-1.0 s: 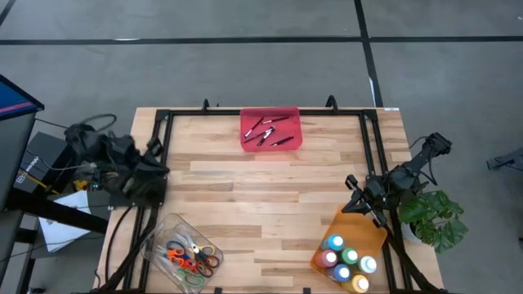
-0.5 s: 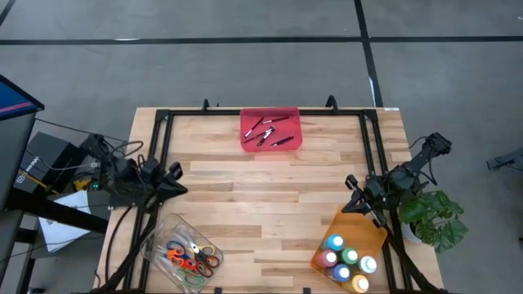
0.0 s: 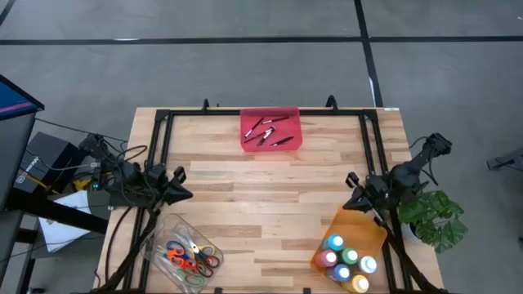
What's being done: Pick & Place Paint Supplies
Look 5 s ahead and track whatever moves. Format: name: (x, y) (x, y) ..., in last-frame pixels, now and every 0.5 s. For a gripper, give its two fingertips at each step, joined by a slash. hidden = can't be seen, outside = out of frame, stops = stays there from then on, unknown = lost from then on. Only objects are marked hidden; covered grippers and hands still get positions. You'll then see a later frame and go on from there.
robot's left gripper: (192, 197)/(192, 197) (194, 184)/(194, 184) (203, 182)/(203, 182) (203, 181)/(203, 181) (203, 181)/(203, 182) (204, 187)/(204, 187) (205, 177)/(205, 177) (205, 175)/(205, 175) (208, 177)/(208, 177) stops
robot's right gripper: (343, 209)/(343, 208) (338, 186)/(338, 185) (329, 178)/(329, 177) stops

